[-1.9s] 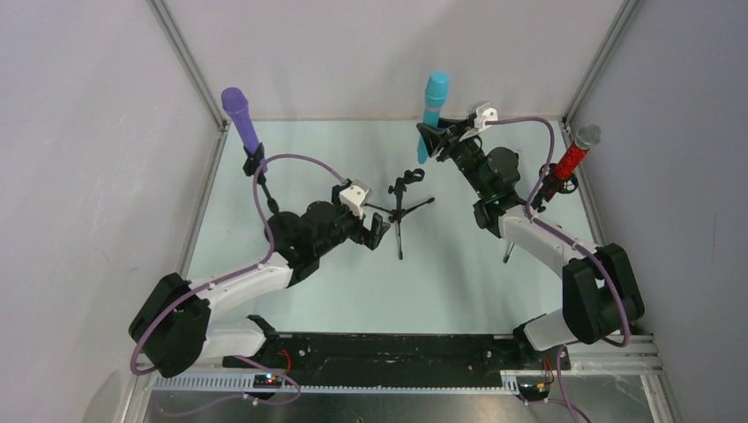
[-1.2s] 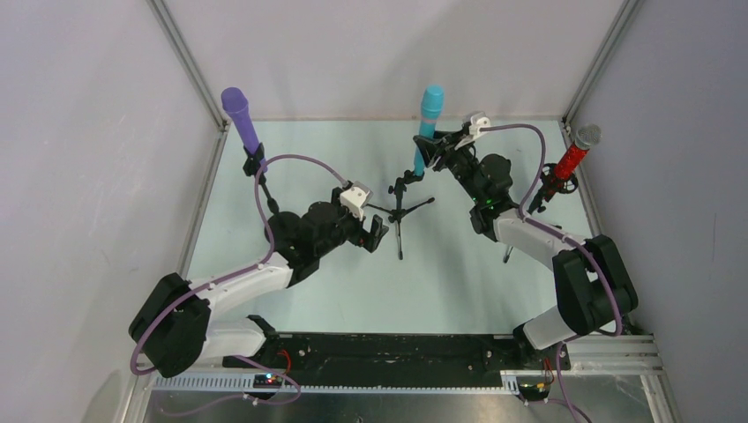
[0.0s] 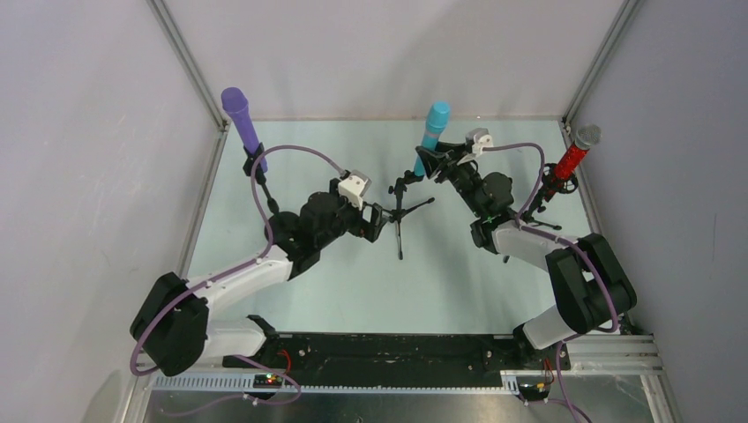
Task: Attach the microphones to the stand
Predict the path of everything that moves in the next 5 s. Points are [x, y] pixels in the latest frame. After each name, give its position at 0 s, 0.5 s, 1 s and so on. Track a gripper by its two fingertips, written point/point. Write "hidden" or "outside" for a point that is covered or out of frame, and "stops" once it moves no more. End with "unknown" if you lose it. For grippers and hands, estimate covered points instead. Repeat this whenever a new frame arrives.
blue microphone: [432, 136] [429, 137] [428, 137] [427, 137] [427, 137] [427, 138] [427, 137] [427, 137] [424, 138] [423, 143] [422, 149]
robot's left gripper: [360, 200]/[387, 217] [359, 201]/[386, 216] [360, 199]/[387, 214] [358, 192]/[385, 210] [360, 184]/[387, 202] [361, 180]/[388, 198] [363, 172]/[391, 191] stops
robot's right gripper: [418, 146]/[428, 141] [416, 148]/[426, 142] [415, 148]/[425, 142] [414, 148]/[424, 142] [415, 149]/[425, 143] [414, 149]/[424, 144] [414, 150]/[424, 145] [414, 150]/[424, 145] [411, 153]/[421, 148] [409, 156]/[420, 151] [407, 161]/[419, 156]

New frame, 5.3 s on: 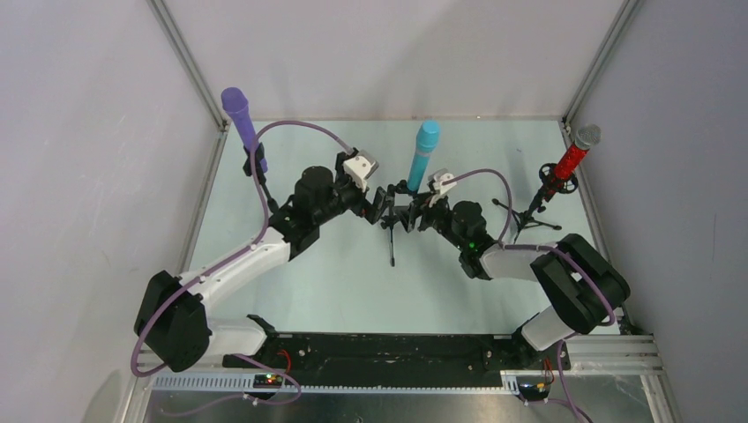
blue microphone: [423, 153] [423, 153] [423, 153] [423, 153] [423, 150] [423, 151] [422, 148] [420, 137] [431, 139] [432, 135] [428, 128]
robot's left gripper: [368, 174]/[392, 198] [371, 175]/[387, 205] [386, 170]/[397, 201] [396, 174]/[402, 200] [399, 181]/[402, 197] [399, 185]/[401, 196] [397, 185]/[399, 195] [399, 176]/[402, 188] [408, 178]/[411, 190] [409, 174]/[412, 186] [410, 171]/[413, 185]
robot's right gripper: [394, 206]/[412, 194] [399, 211]/[421, 197] [407, 218]/[429, 204] [408, 218]/[430, 205] [409, 219]/[430, 206] [409, 221]/[429, 208] [403, 224]/[423, 208] [393, 223]/[408, 208] [388, 219]/[400, 207] [390, 220]/[398, 212] [389, 223]/[396, 215]

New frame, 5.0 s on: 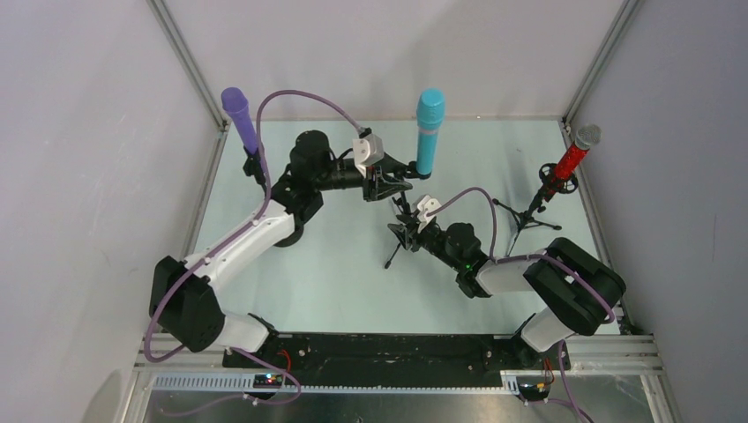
blue microphone: [429, 129] [424, 124] [413, 115] [397, 106] [398, 101] [401, 101] [403, 101] [405, 104] [409, 109] [406, 127] [404, 137]
black tripod stand with clip: [404, 208] [404, 207] [403, 204] [401, 202] [393, 201] [388, 200] [383, 201] [381, 202] [381, 203] [382, 207] [383, 209]
robot's left gripper: [411, 172]/[413, 185] [408, 168]/[411, 182] [400, 160]/[404, 174] [389, 154]/[394, 167] [388, 152]/[392, 165] [387, 150]/[393, 161] [384, 148]/[390, 159] [385, 152]/[391, 163] [385, 151]/[392, 164] [381, 137]/[394, 166] [376, 132]/[393, 165]
robot's right gripper: [389, 223]/[396, 215] [390, 224]/[398, 216] [393, 225]/[401, 218] [395, 224]/[401, 217] [396, 217]/[403, 211] [399, 215]/[407, 208] [401, 218]/[409, 211] stops

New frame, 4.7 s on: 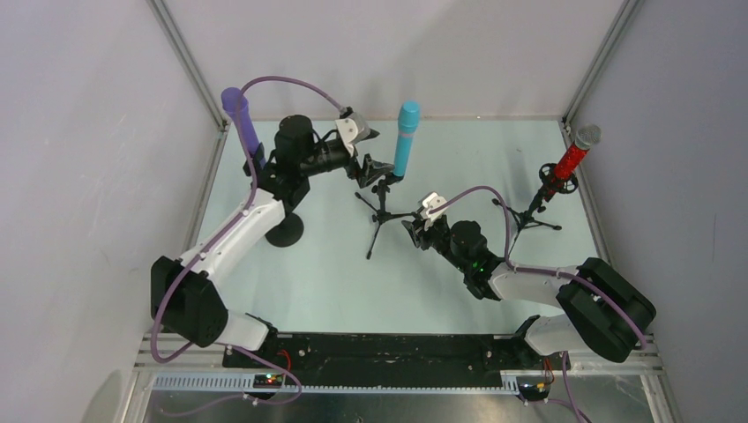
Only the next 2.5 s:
robot's left gripper: [379, 135]/[394, 165] [372, 145]/[389, 174] [346, 185]/[370, 203] [291, 211]/[323, 217] [254, 231]/[290, 227] [241, 222]/[277, 215]
robot's right gripper: [402, 220]/[411, 213] [401, 221]/[413, 211] [396, 225]/[423, 206] [429, 217]/[457, 206] [487, 222]/[519, 222] [485, 230]/[517, 228]

